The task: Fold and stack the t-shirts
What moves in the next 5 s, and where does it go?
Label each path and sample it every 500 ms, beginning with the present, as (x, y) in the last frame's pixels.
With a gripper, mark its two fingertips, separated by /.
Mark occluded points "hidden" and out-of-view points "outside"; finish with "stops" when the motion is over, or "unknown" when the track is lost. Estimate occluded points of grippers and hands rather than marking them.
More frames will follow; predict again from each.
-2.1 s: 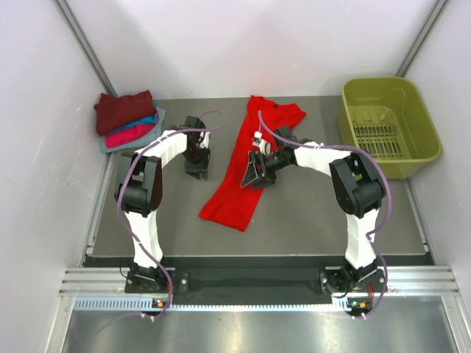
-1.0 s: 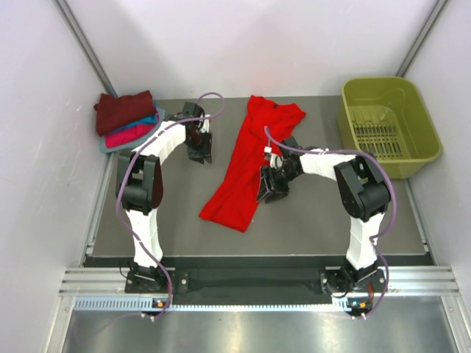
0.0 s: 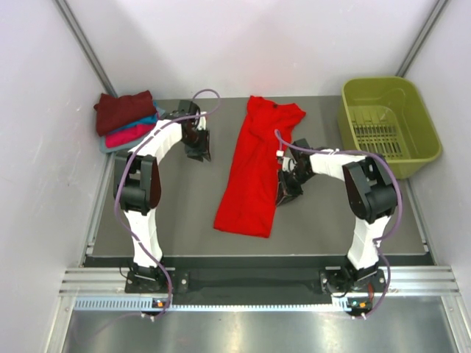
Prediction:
red t-shirt: (257, 166) (266, 174) (272, 176) (273, 176) (273, 176) (273, 176) (273, 176) (273, 175) (273, 168) (272, 153) (272, 149)
robot's left gripper: (204, 161)/(210, 160) (205, 160)/(211, 160) (214, 184)/(220, 182) (218, 211)/(226, 206) (230, 225)/(238, 221) (244, 228)/(251, 225) (248, 234)/(253, 232) (252, 235)/(252, 235) (255, 215)/(255, 215) (248, 181)/(248, 181) (252, 168)/(252, 168)
robot's right gripper: (277, 204)/(277, 204) (290, 215)/(290, 215) (302, 211)/(303, 211) (294, 220)/(307, 224) (295, 232)/(305, 238) (293, 231)/(302, 236) (292, 232)/(299, 236) (292, 235)/(292, 236) (292, 224)/(292, 224) (294, 191)/(294, 191) (293, 172)/(293, 172)

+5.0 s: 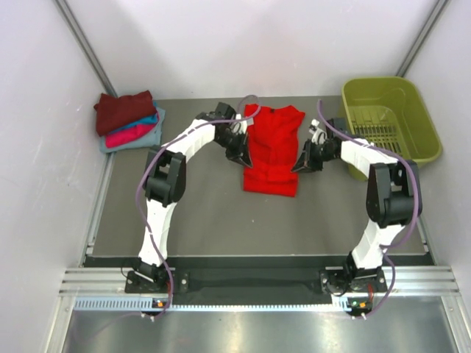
robot's left gripper: (251, 167)/(251, 167) (246, 159)/(250, 159) (237, 135)/(247, 136) (239, 147)/(249, 146) (236, 145)/(246, 145) (232, 150)/(245, 149) (227, 170)/(238, 164) (238, 162)/(250, 158) (233, 156)/(245, 152) (231, 175)/(243, 168) (239, 182)/(250, 174)
robot's right gripper: (293, 171)/(293, 171) (288, 161)/(297, 164) (286, 147)/(298, 149) (269, 165)/(282, 167) (270, 170)/(283, 172) (269, 130)/(283, 130) (290, 167)/(305, 169) (291, 166)/(305, 168) (293, 176)/(307, 179) (288, 181)/(301, 187) (285, 181)/(293, 186)

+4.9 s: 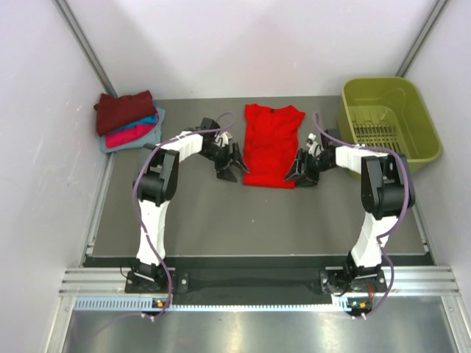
robot's left gripper: (238, 181)/(249, 173) (246, 185)/(254, 179) (248, 186)/(248, 185) (243, 185)/(243, 185) (246, 176)/(246, 176) (248, 161)/(249, 161) (253, 146)/(253, 146) (253, 138)/(253, 138) (240, 126)/(253, 128) (231, 119)/(248, 122) (233, 133)/(249, 132)
robot's right gripper: (285, 180)/(294, 186) (284, 182)/(291, 187) (286, 189)/(288, 190) (290, 189)/(290, 189) (295, 181)/(295, 181) (301, 167)/(301, 167) (301, 141)/(301, 141) (297, 133)/(297, 133) (295, 124)/(303, 129) (289, 123)/(296, 126) (275, 133)/(282, 136)

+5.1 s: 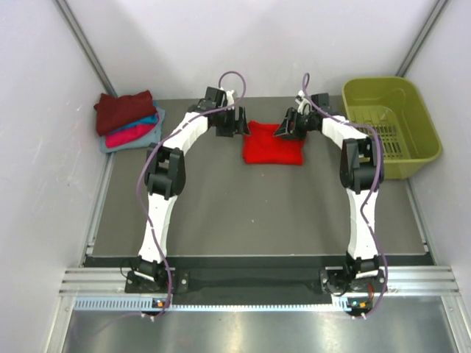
red t-shirt: (274, 143) (274, 142) (275, 142) (257, 137) (214, 124) (182, 111) (161, 91) (145, 82) (134, 96) (131, 102) (125, 99)
robot's left gripper: (234, 136)/(250, 135) (244, 139)/(257, 136) (257, 143)/(261, 141) (255, 143)/(255, 143) (204, 119)/(204, 119) (176, 105)/(176, 105) (155, 80)/(155, 80) (130, 74)/(130, 74) (117, 88)/(117, 88) (111, 102)/(111, 102) (108, 97)/(108, 97)
robot's right gripper: (275, 135)/(282, 138) (276, 126)/(283, 129) (277, 125)/(284, 129) (277, 125)/(286, 129) (296, 115)/(313, 120) (291, 126)/(308, 131) (288, 128)/(306, 132) (284, 131)/(302, 134) (283, 135)/(300, 138) stops

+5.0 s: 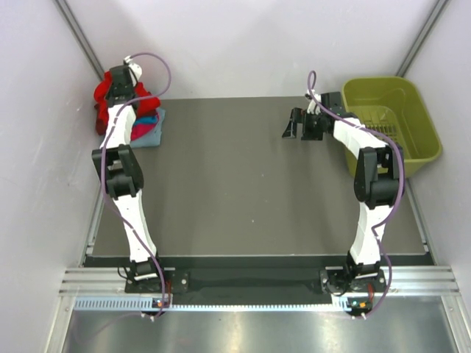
red t-shirt: (125, 99) (123, 99) (123, 104) (123, 104) (123, 104) (123, 104) (123, 104) (123, 104) stops
robot's left gripper: (108, 97)/(108, 97) (94, 89)/(108, 95) (126, 79)/(149, 89) (149, 92)/(170, 99) (155, 103)/(156, 103) (147, 119)/(147, 119) (138, 94)/(152, 97) (150, 108)/(150, 108) (138, 113)/(138, 113) (150, 97)/(170, 102) (194, 133)/(214, 134)
robot's right gripper: (283, 137)/(301, 139) (283, 137)/(301, 139) (277, 140)/(295, 140) (274, 141)/(292, 141) (274, 142)/(292, 141) (274, 142)/(292, 141) (273, 143)/(291, 142) (272, 142)/(290, 140) (270, 142)/(288, 140) (280, 134)/(301, 131) (294, 114)/(320, 111)

